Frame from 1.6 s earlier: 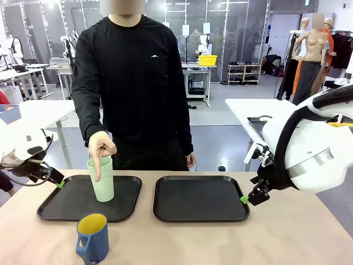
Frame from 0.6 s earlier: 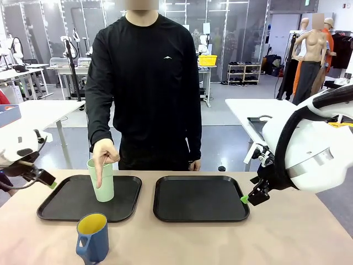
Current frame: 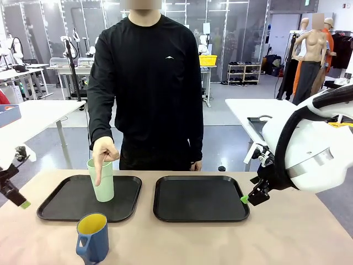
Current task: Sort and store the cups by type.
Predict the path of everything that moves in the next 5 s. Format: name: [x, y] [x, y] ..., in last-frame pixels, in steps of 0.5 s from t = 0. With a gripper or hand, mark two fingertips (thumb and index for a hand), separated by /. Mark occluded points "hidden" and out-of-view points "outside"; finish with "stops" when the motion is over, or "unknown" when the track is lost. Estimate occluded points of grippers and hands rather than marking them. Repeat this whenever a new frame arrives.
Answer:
hand on the right: [192, 169]/[195, 174] [194, 170]/[196, 175] [196, 171]/[199, 176] stops
robot's left gripper: [27, 207]/[15, 192] [21, 213]/[13, 197] [22, 212]/[13, 196] [14, 216]/[12, 196] [7, 243]/[16, 221] [14, 251]/[26, 228] outside/[34, 241] outside/[42, 241] [27, 258]/[48, 230] [27, 257]/[48, 230] [31, 251]/[52, 224]

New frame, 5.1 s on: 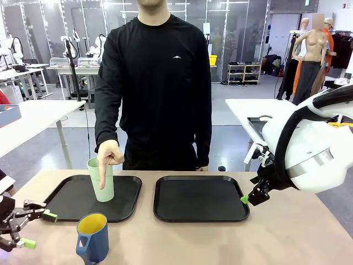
blue mug with yellow interior: [92, 239] [92, 239] [92, 239] [92, 239] [92, 238] [94, 238] [95, 237] [97, 237] [113, 236] [144, 224] [163, 205]
hand on the left: [112, 162]/[101, 189] [113, 162]/[103, 189] [115, 162]/[105, 189] [115, 162]/[104, 189] [115, 163]/[105, 190] [114, 163]/[104, 191] [114, 164]/[104, 191] [123, 158]/[115, 164] [123, 165]/[119, 166] [121, 171]/[118, 176] [120, 171]/[118, 176]
robot's left gripper: [35, 247]/[55, 221] [51, 251]/[72, 227] [68, 247]/[87, 224] [79, 247]/[97, 224] [88, 250]/[106, 227] [93, 251]/[111, 229] [99, 250]/[113, 233] [104, 246]/[112, 238] [109, 253]/[123, 235] [151, 238]/[157, 220] [172, 214]/[175, 198]

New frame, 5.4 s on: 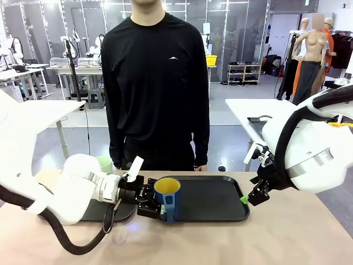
blue mug with yellow interior: [167, 199] [169, 199] [181, 190] [195, 180] [197, 177] [197, 184] [194, 185] stops
robot's left gripper: [176, 210]/[178, 194] [176, 210]/[178, 194] [192, 198]/[190, 184] [206, 187]/[201, 175] [207, 184]/[201, 172] [204, 192]/[198, 180] [202, 191]/[196, 180] [200, 194]/[192, 180] [198, 198]/[190, 183] [198, 196]/[190, 182] [194, 197]/[186, 183]

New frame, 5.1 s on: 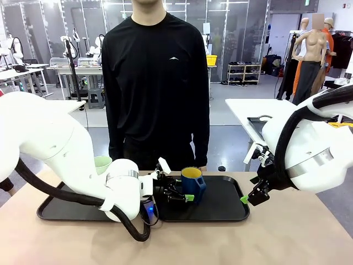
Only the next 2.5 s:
robot's left gripper: [193, 198]/[185, 183] [190, 201]/[181, 187] [184, 197]/[175, 183] [177, 201]/[169, 186] [174, 198]/[165, 183] [175, 199]/[166, 184]

